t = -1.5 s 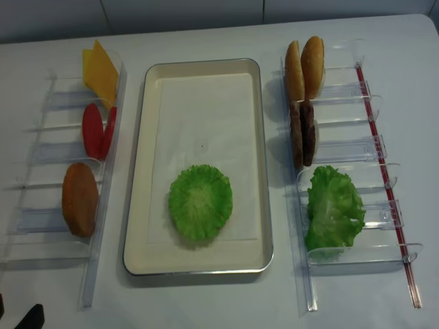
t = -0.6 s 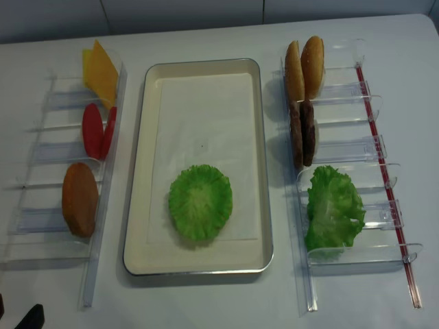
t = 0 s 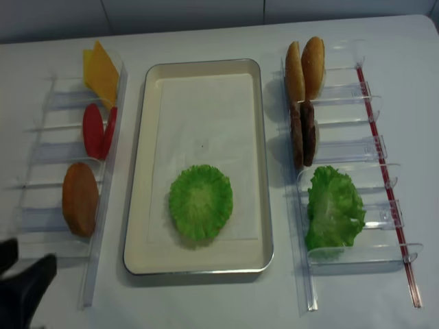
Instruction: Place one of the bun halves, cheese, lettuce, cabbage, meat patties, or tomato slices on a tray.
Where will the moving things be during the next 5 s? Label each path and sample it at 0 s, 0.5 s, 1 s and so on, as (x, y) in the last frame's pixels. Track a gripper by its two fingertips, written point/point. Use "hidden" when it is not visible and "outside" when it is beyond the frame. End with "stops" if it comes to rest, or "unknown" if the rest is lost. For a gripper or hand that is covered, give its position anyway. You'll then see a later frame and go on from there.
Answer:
red tomato slice: (108, 133) (108, 133) (108, 133) (108, 133) (107, 133) (107, 134) (106, 134) (105, 131) (111, 135) (134, 171) (173, 206)
black robot gripper: (53, 256)/(14, 241) (79, 205)/(46, 196) (105, 155)/(79, 150) (118, 127)/(97, 126) (116, 130)/(99, 129) (112, 132)/(102, 131) (109, 131)/(103, 131) (109, 126)/(103, 127) (116, 127)/(110, 128) (146, 162)/(140, 166) (167, 205)/(162, 207)

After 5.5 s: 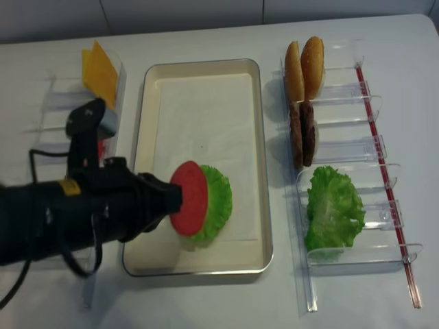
red tomato slice: (189, 198) (193, 175) (196, 185) (197, 184) (198, 187) (198, 190) (196, 193) (194, 195) (198, 195) (203, 197) (203, 197)
black robot gripper: (181, 197)/(176, 200) (182, 170)/(178, 174) (184, 179)/(181, 183) (186, 178)/(182, 182) (188, 179)/(184, 184) (188, 183)/(185, 187) (190, 179)/(184, 190) (194, 170)/(183, 192) (199, 172)/(187, 191) (190, 167)/(178, 177) (146, 122)/(131, 120)

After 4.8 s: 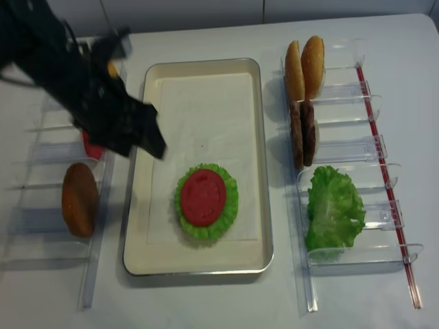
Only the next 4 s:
black robot gripper: (163, 149)/(150, 147) (108, 64)/(89, 62) outside outside (16, 294)/(0, 290) (26, 301)/(0, 294) (32, 304)/(0, 296) stops

